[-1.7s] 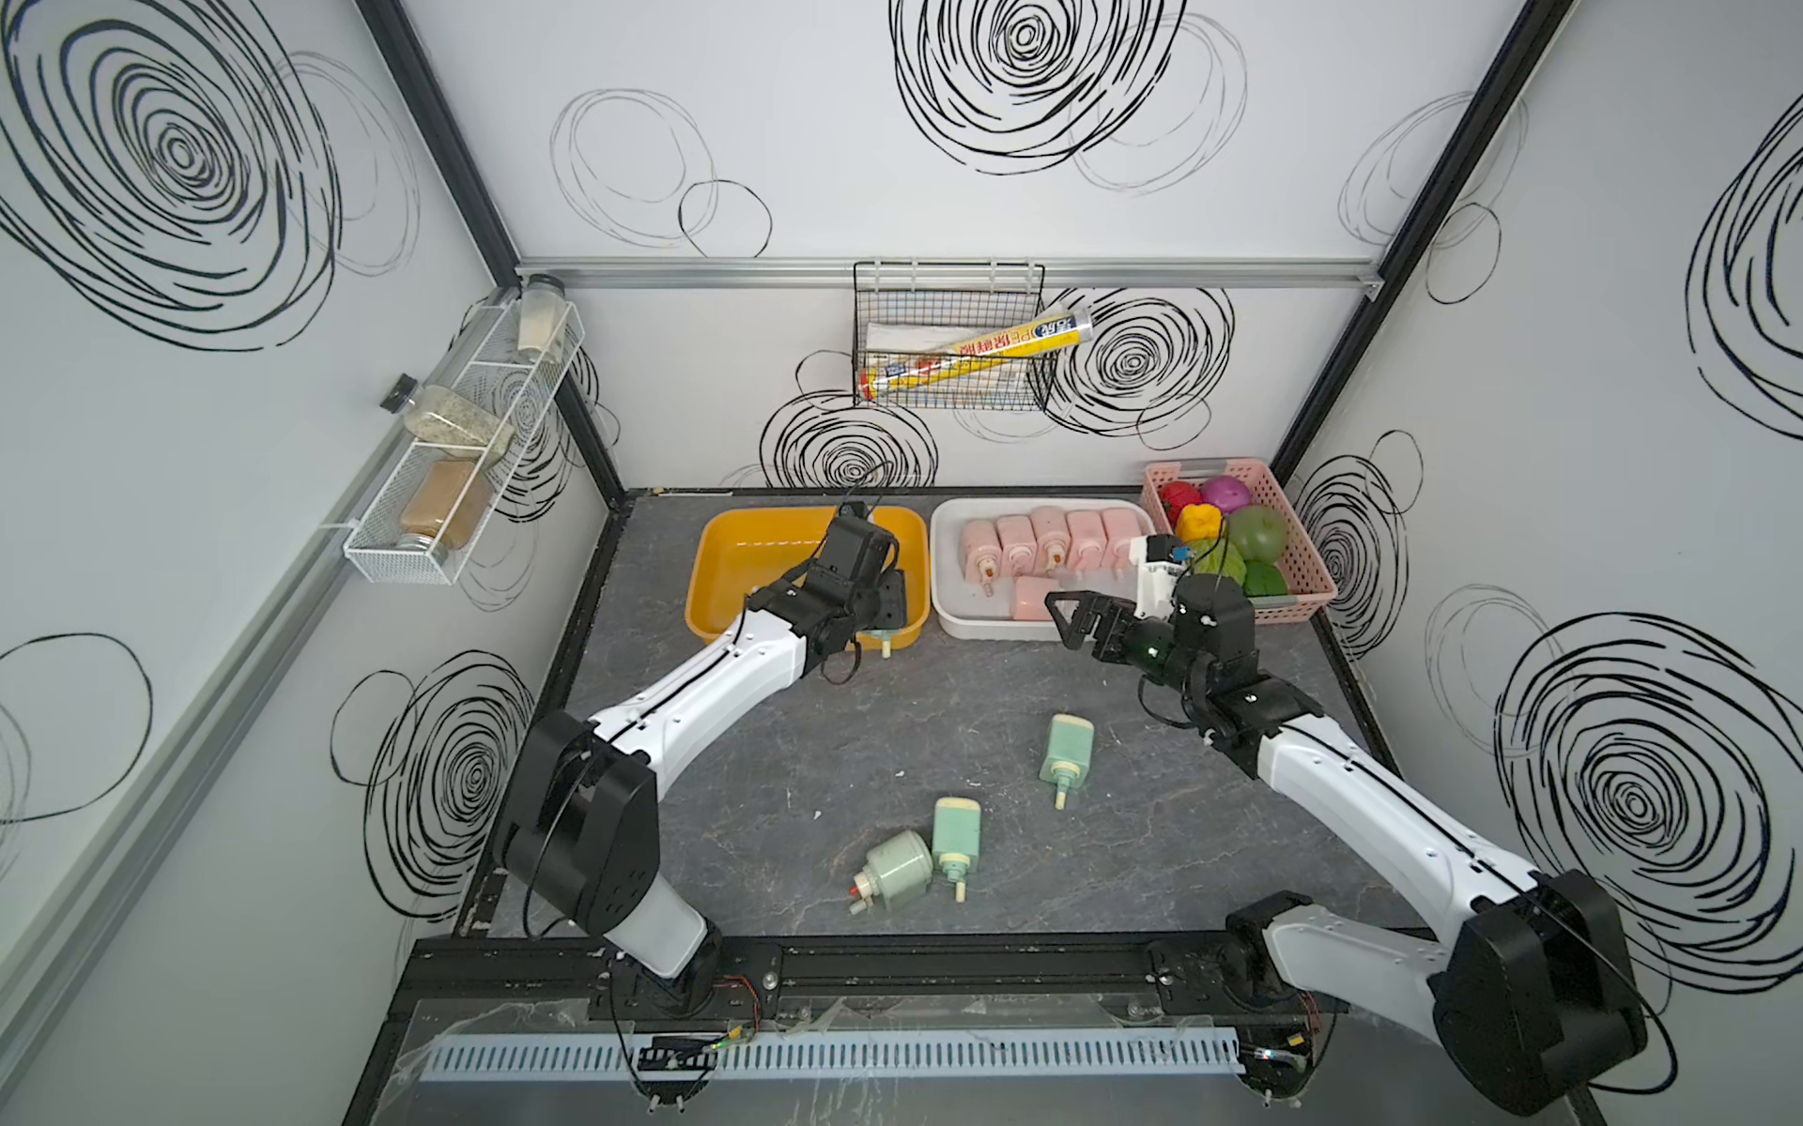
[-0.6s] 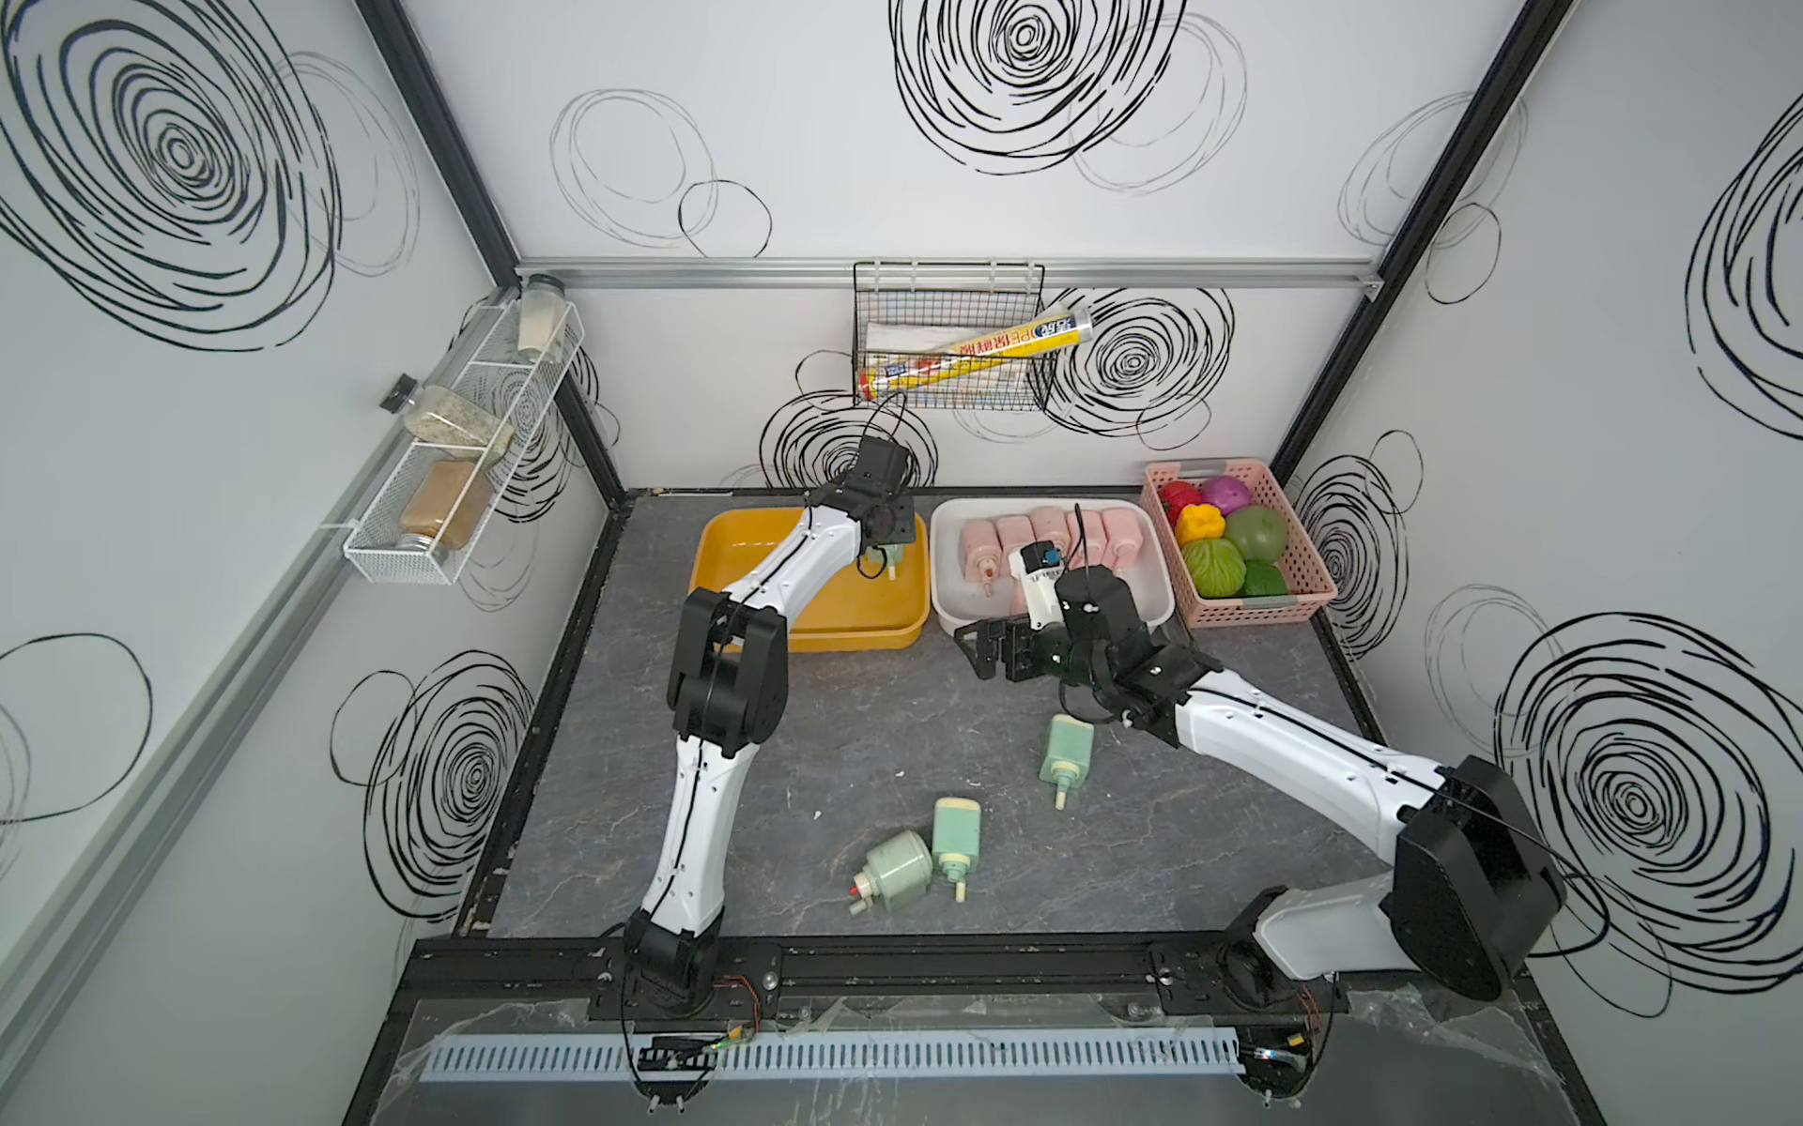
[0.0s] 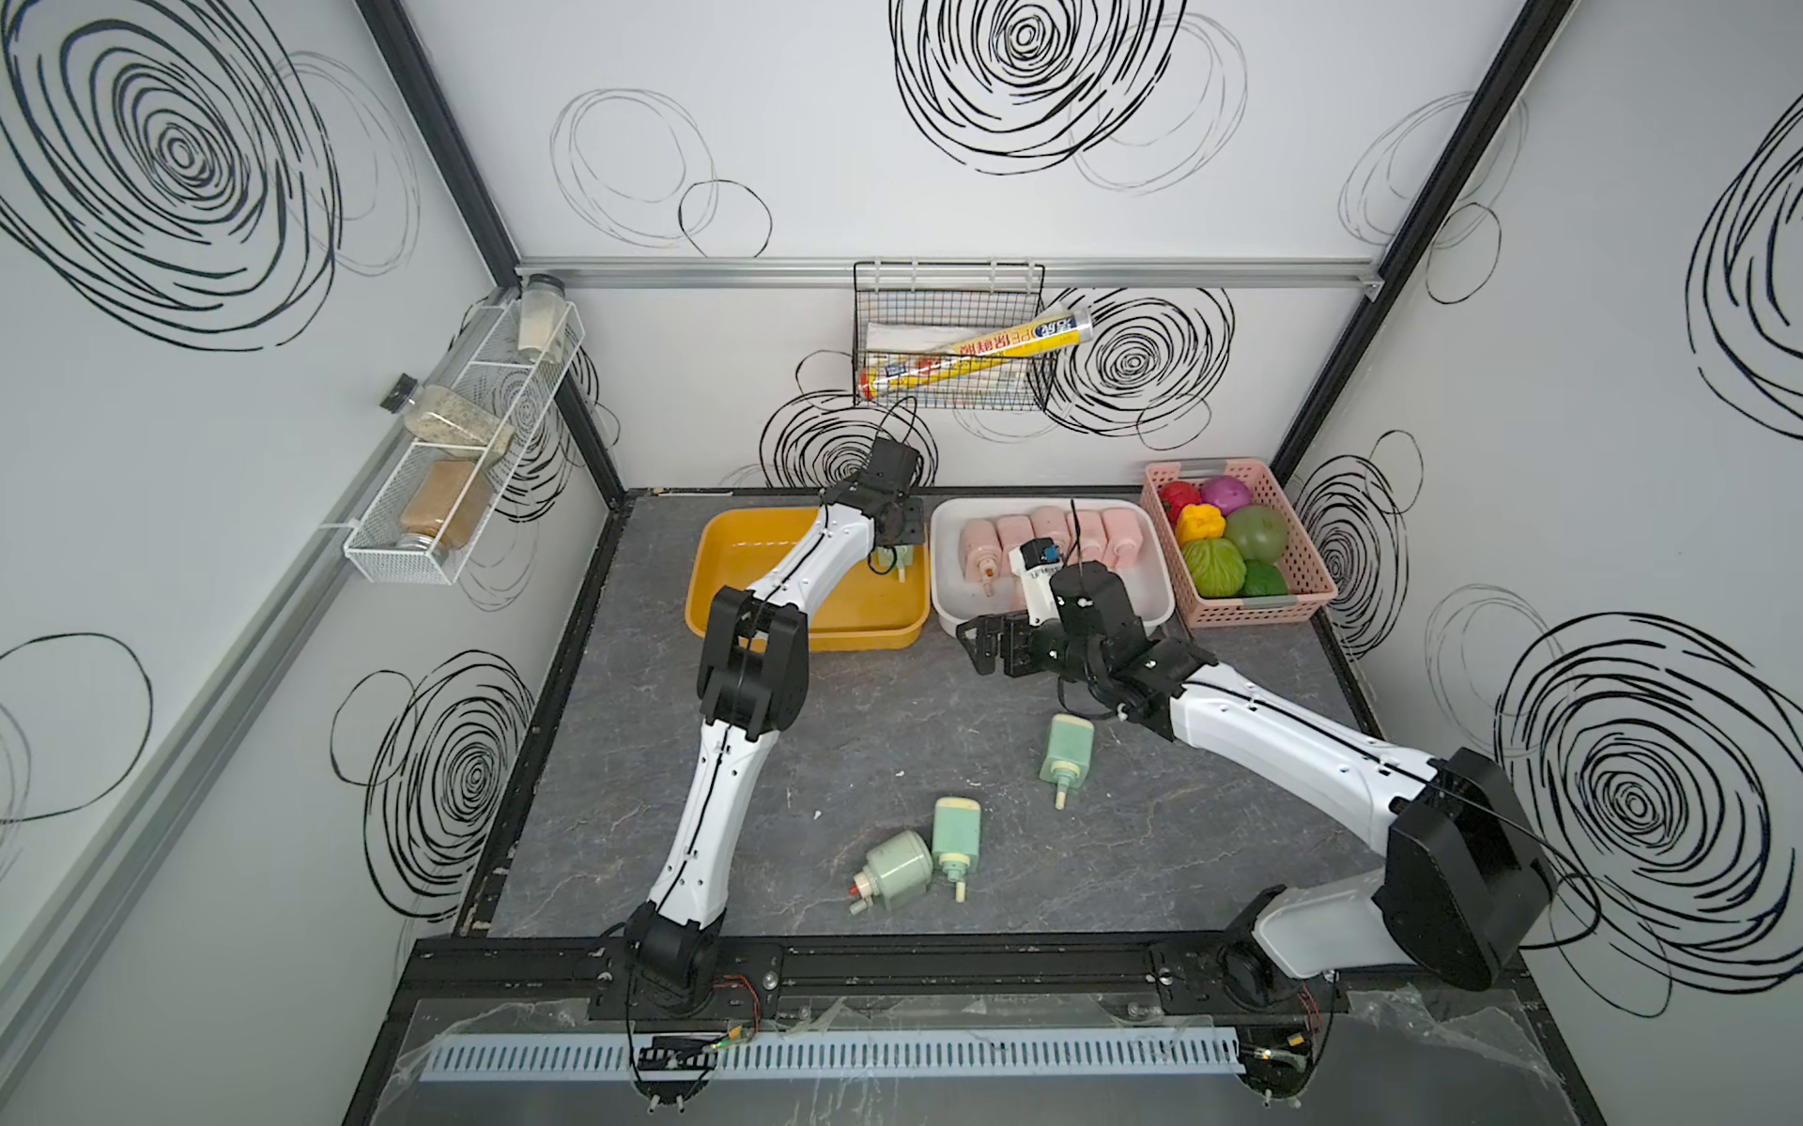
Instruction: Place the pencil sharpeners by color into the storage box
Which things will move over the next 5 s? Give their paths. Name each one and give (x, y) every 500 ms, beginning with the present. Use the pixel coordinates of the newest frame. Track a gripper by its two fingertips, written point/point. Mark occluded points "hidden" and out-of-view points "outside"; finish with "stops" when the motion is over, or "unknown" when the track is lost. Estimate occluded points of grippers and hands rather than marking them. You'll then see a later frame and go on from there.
left gripper: (885, 538)/(921, 538) (883, 539)/(924, 539) (881, 540)/(927, 540) (879, 540)/(930, 540) (886, 538)/(937, 538) (935, 601)/(988, 603) (942, 702)/(998, 709) (945, 750)/(1004, 761) (947, 764)/(1006, 775) (965, 777)/(1019, 802) (998, 793)/(1047, 826)
right gripper: (958, 631)/(983, 673) (957, 631)/(982, 674) (956, 632)/(981, 675) (955, 633)/(980, 676) (981, 652)/(999, 694) (1042, 669)/(1055, 707) (1061, 709)/(1081, 745) (1046, 747)/(1080, 781) (1031, 759)/(1072, 793) (1044, 751)/(1080, 787) (1091, 740)/(1107, 767)

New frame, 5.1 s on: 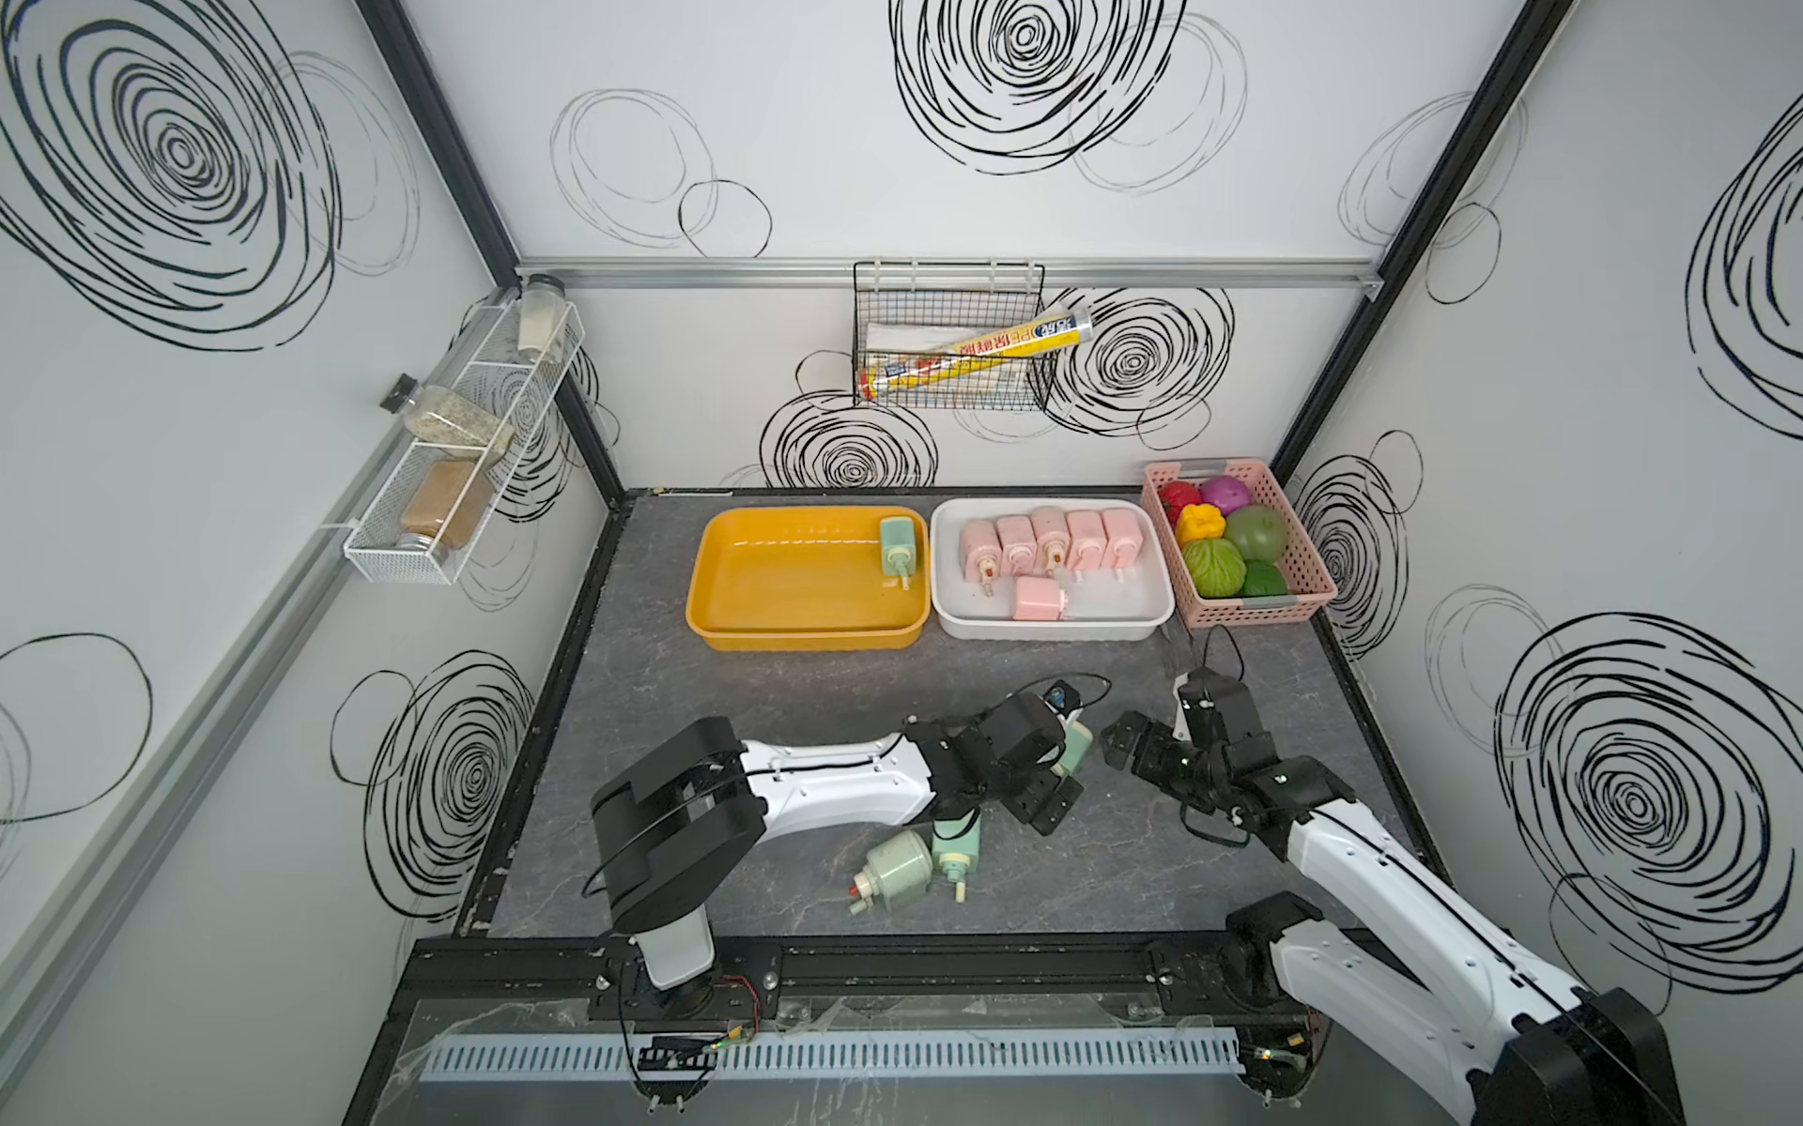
green pencil sharpener: (1062, 754) hidden hidden hidden hidden (1056, 760) (1002, 725) (949, 690) (902, 649) (861, 604) (819, 558)
left gripper: (1006, 797)/(1054, 830) (1028, 785)/(1079, 819) (1031, 777)/(1085, 814) (1033, 774)/(1081, 807) (1035, 771)/(1077, 800) (1037, 768)/(1073, 794) (984, 734)/(1022, 753) (931, 700)/(970, 712) (885, 659)/(925, 665) (844, 613)/(883, 616) (802, 567)/(842, 566)
right gripper: (1101, 738)/(1113, 763) (1104, 738)/(1118, 768) (1113, 729)/(1127, 768) (1111, 732)/(1124, 768) (1109, 735)/(1121, 768) (1107, 738)/(1118, 768) (1091, 699)/(1104, 733) (1074, 660)/(1090, 698) (1065, 644)/(1085, 685) stops

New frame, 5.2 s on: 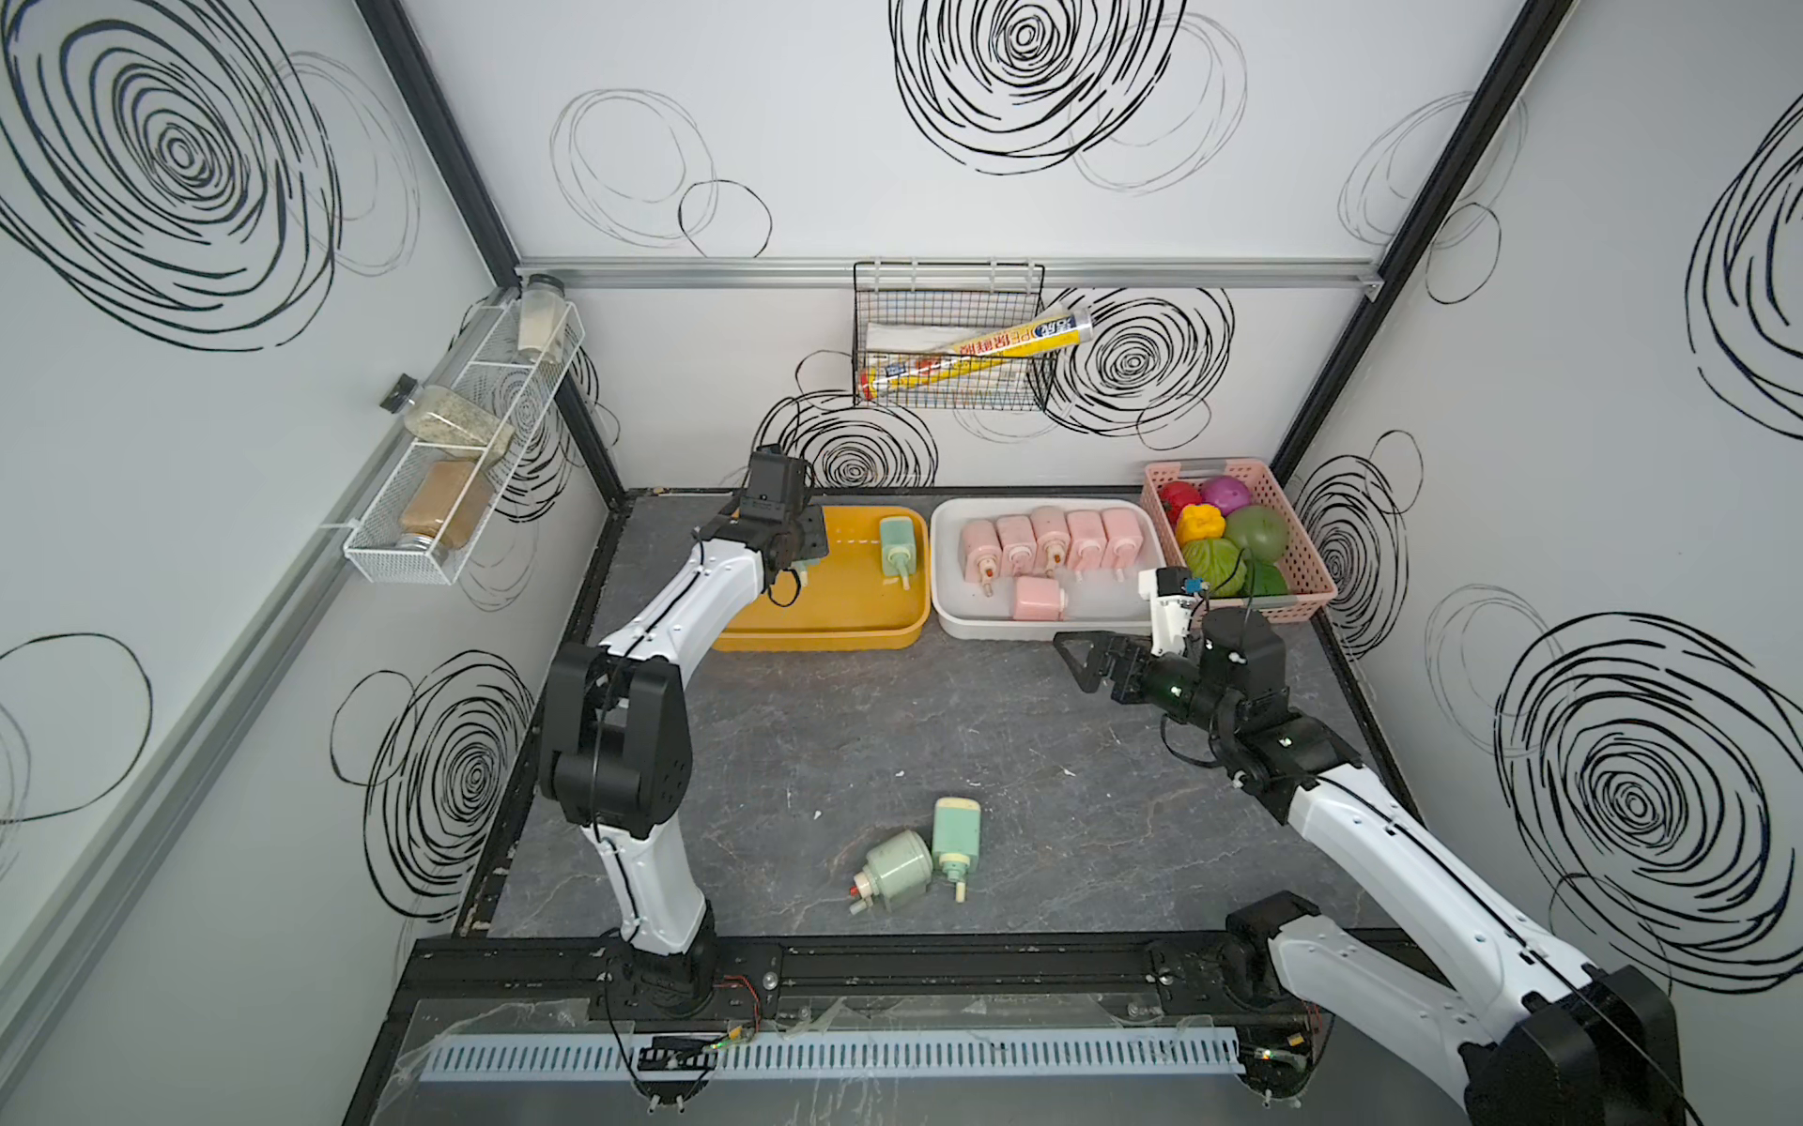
green pencil sharpener: (803, 540) (829, 550) (843, 550) (857, 550) stops
left gripper: (786, 549)/(825, 546) (810, 549)/(847, 546) (823, 547)/(858, 544) (837, 548)/(873, 546) (845, 549)/(882, 549) (845, 549)/(882, 549) (845, 549)/(887, 549) (820, 546)/(865, 535) (819, 548)/(864, 537) (818, 550)/(863, 539) (848, 614)/(896, 607)
right gripper: (1054, 639)/(1087, 690) (1058, 644)/(1092, 697) (1061, 648)/(1095, 700) (1062, 650)/(1096, 702) (1062, 651)/(1096, 705) (1062, 653)/(1096, 707) (1062, 653)/(1096, 707) (1062, 653)/(1096, 707) (1052, 660)/(1087, 712) (1043, 666)/(1079, 717) (1039, 674)/(1070, 720)

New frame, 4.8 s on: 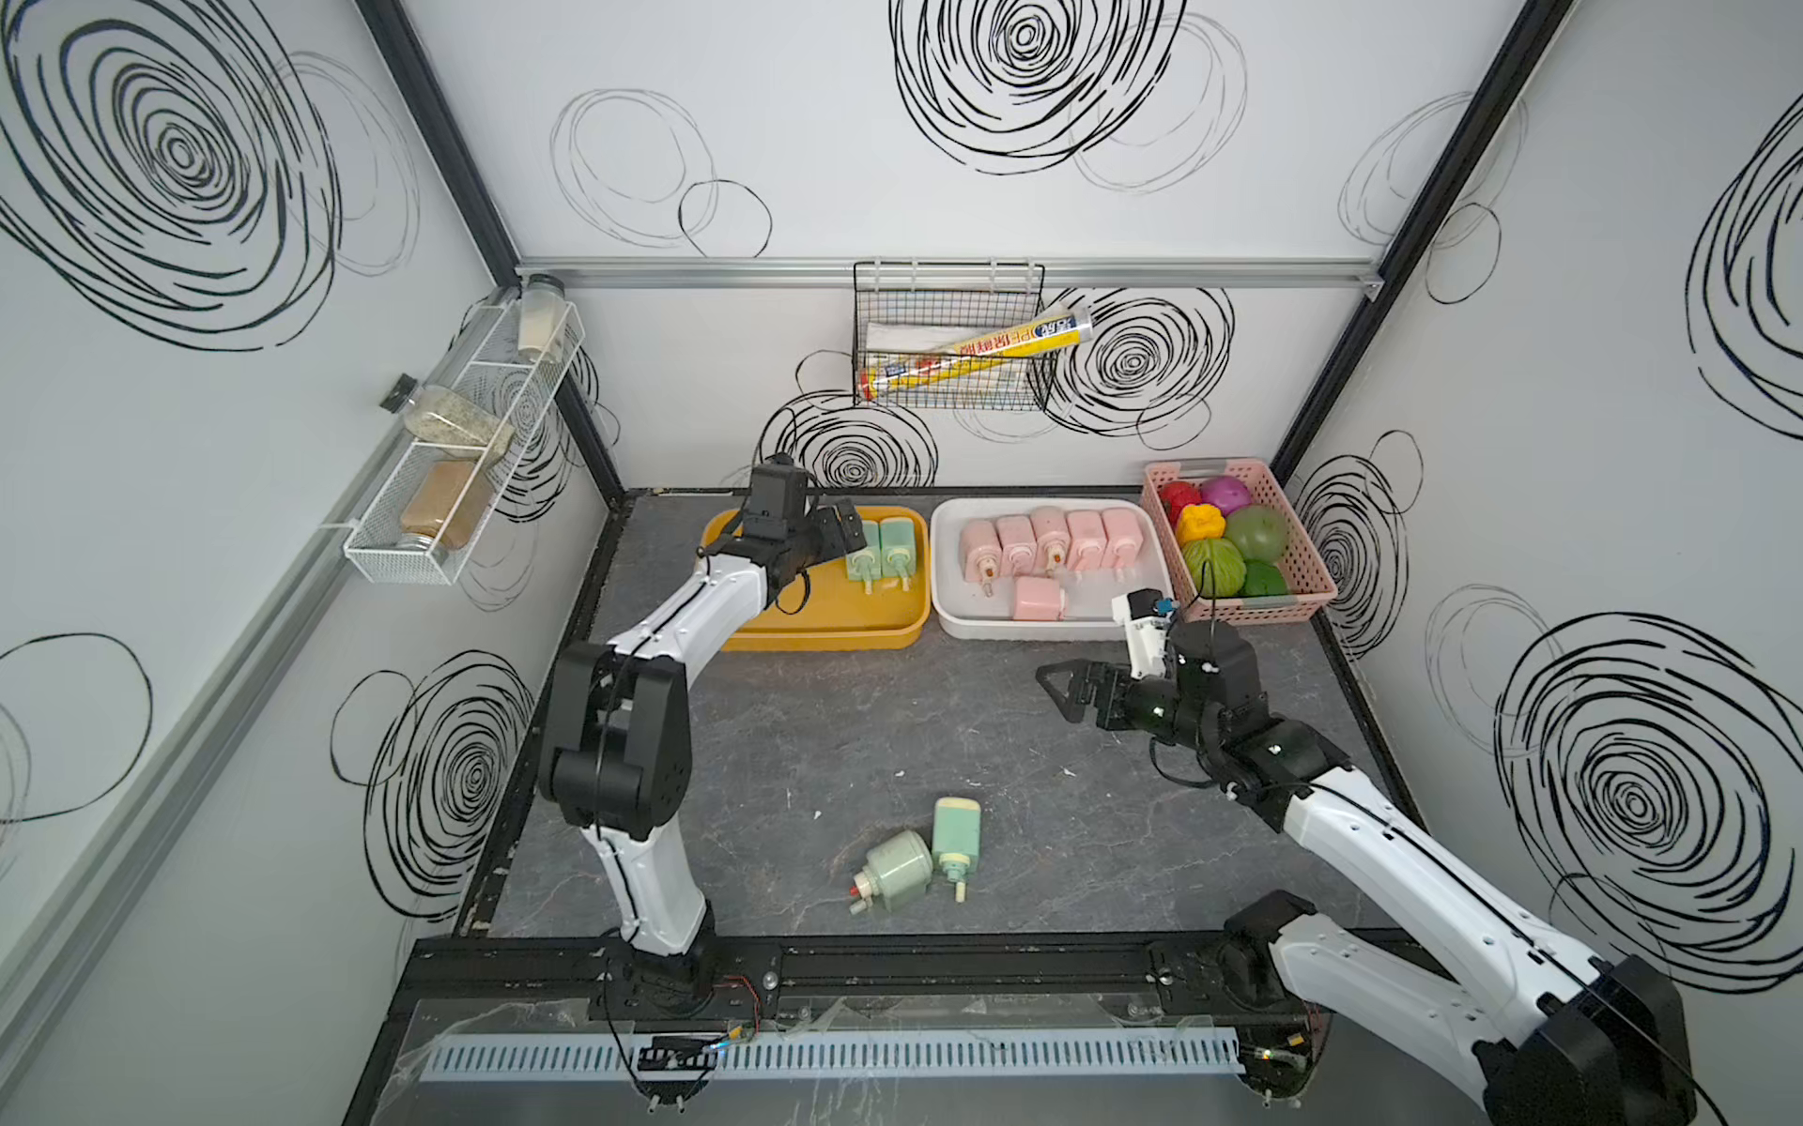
green pencil sharpener: (958, 839) (958, 839) (958, 839) (958, 839) (958, 839) (959, 839) (964, 841) (965, 838) (966, 835) (964, 820) (939, 747)
left gripper: (817, 552)/(862, 540) (893, 707)/(947, 707) (930, 819)/(987, 832) (933, 854)/(992, 872) (936, 859)/(995, 879) (939, 863)/(996, 886) (941, 866)/(988, 891) (941, 863)/(987, 886) (941, 859)/(985, 880) (939, 841)/(981, 860) (915, 763)/(957, 775)
right gripper: (1037, 670)/(1073, 721) (1043, 680)/(1065, 719) (1049, 686)/(1066, 720) (1054, 695)/(1071, 730) (1056, 696)/(1071, 732) (1056, 699)/(1071, 735) (1056, 701)/(1073, 738) (1054, 701)/(1071, 738) (1052, 701)/(1069, 738) (1047, 705)/(1069, 746) (1038, 699)/(1074, 756)

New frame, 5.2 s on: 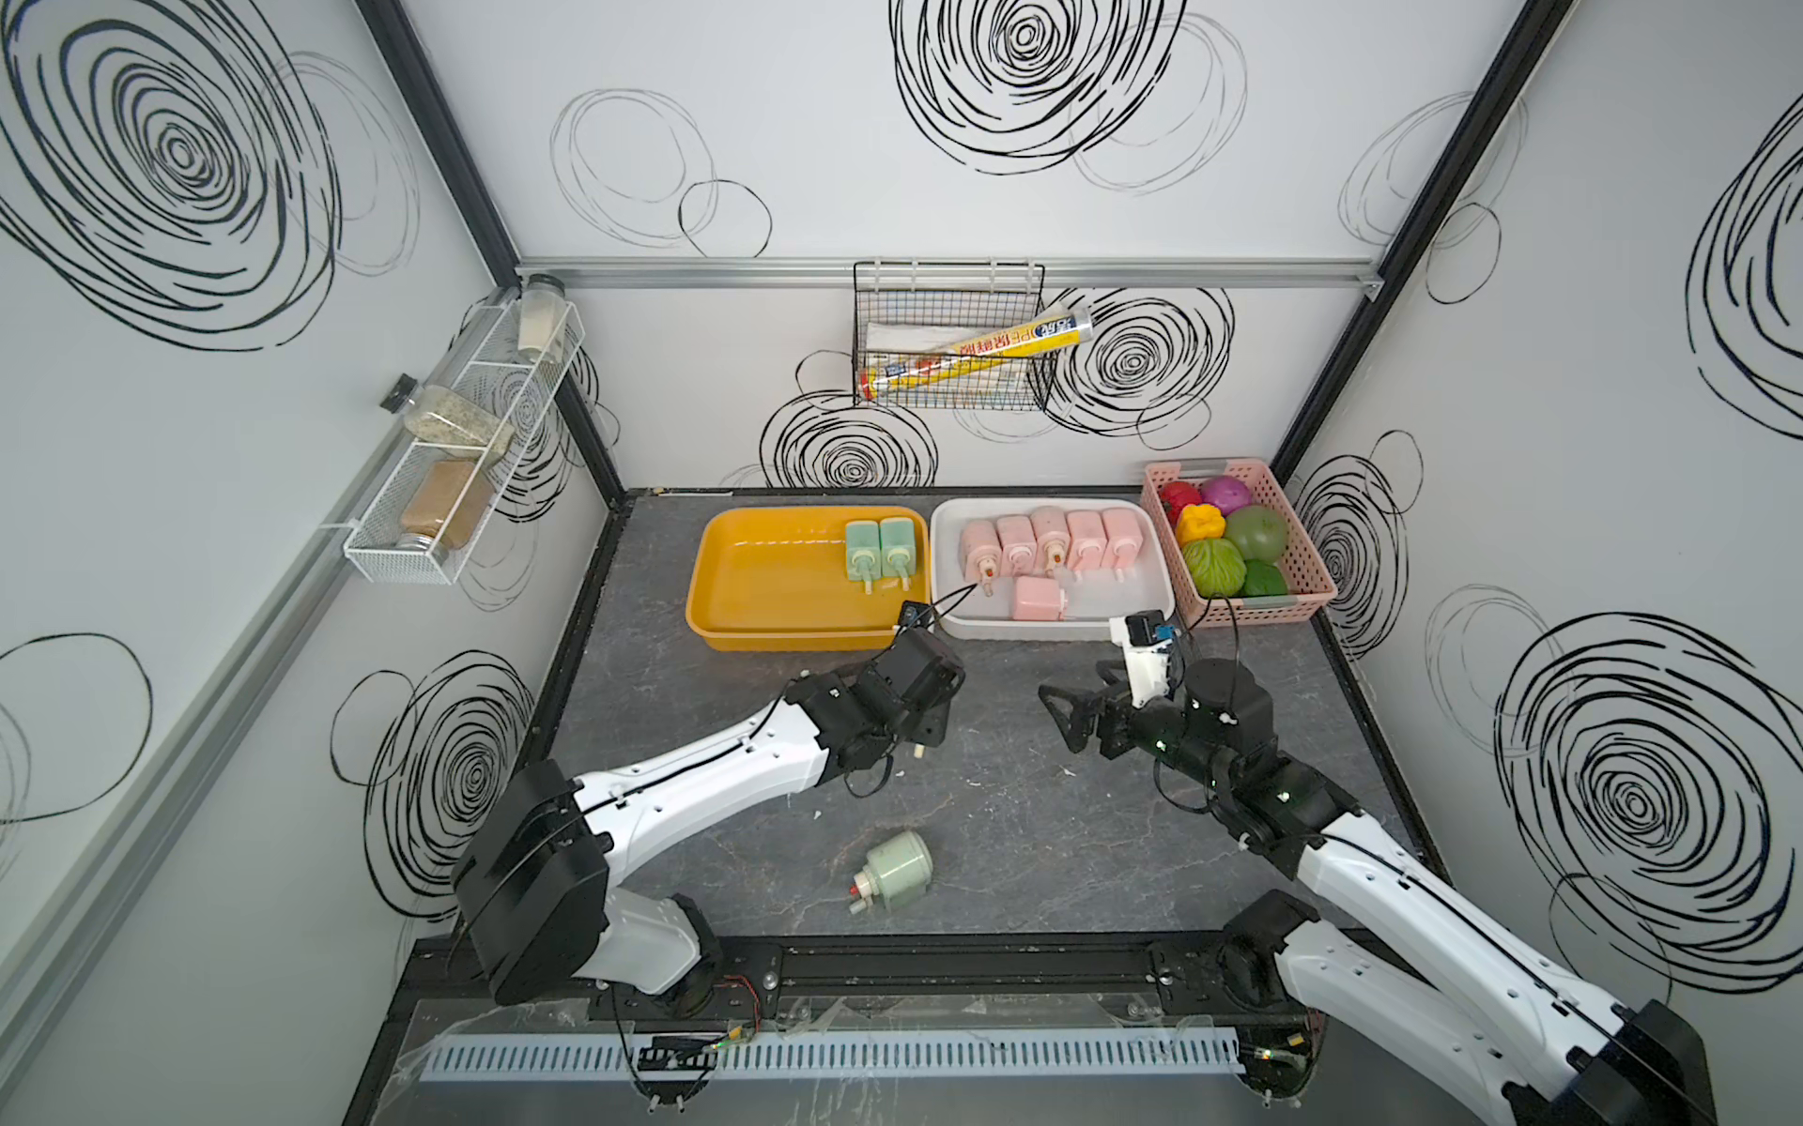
green pencil sharpener: (924, 715) (876, 650) hidden (823, 546) (799, 545) (799, 552) (806, 554) (814, 557) stops
left gripper: (901, 732)/(944, 740) (856, 664)/(899, 667) (837, 611)/(876, 611) (803, 554)/(842, 553) (780, 542)/(816, 539) (779, 546)/(816, 543) (787, 547)/(823, 543) (794, 548)/(831, 543) (798, 549)/(839, 542) (800, 549)/(846, 541) (802, 543)/(848, 531)

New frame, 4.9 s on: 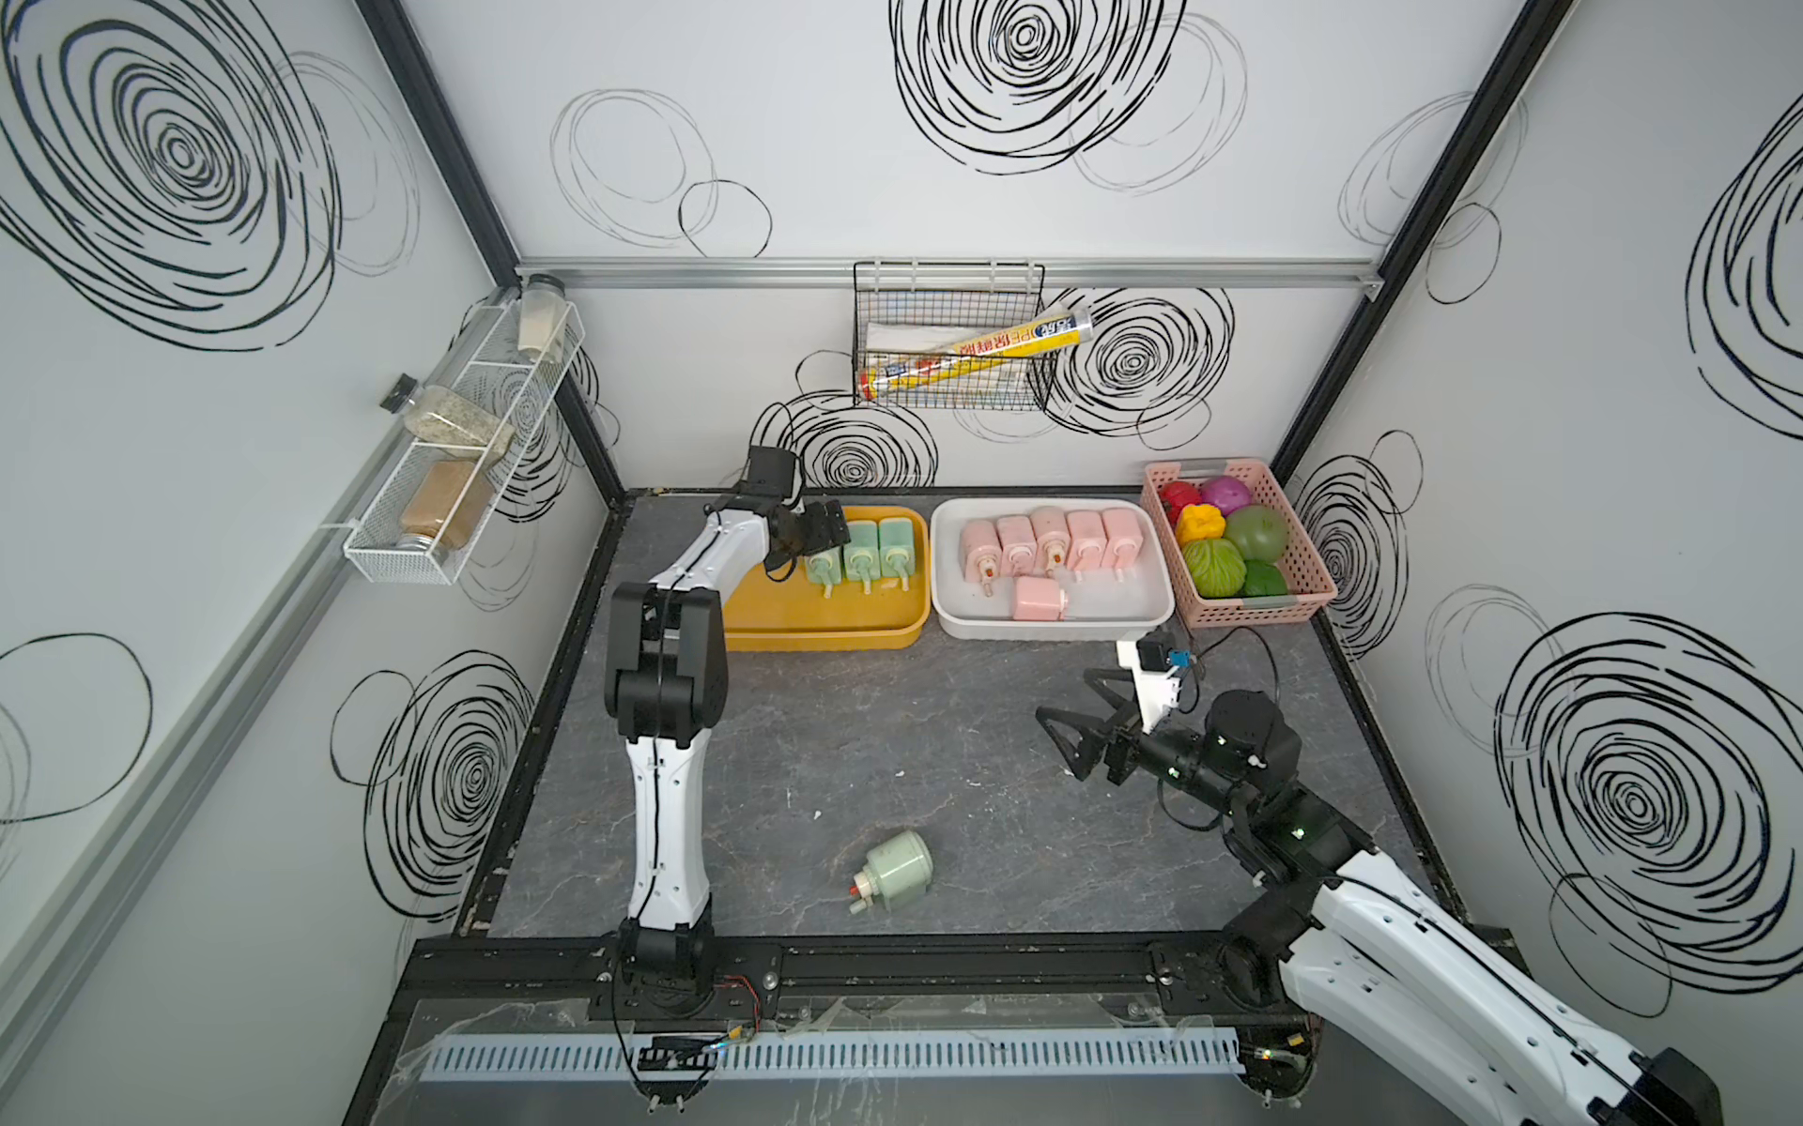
left gripper: (800, 546)/(848, 535) (808, 532)/(848, 515) (817, 538)/(856, 518) (817, 540)/(856, 521) (817, 543)/(856, 523) (817, 543)/(861, 528) (882, 663)/(934, 660) (854, 778)/(909, 778) (816, 838)/(873, 841) stops
right gripper: (1037, 709)/(1082, 780) (1037, 709)/(1082, 780) (1037, 709)/(1082, 780) (1037, 709)/(1082, 780) (1037, 712)/(1082, 782) (1019, 730)/(1068, 794) (989, 768)/(1045, 826) (967, 817)/(1031, 869) (945, 882)/(1013, 922) (932, 891)/(994, 929) (930, 882)/(976, 916)

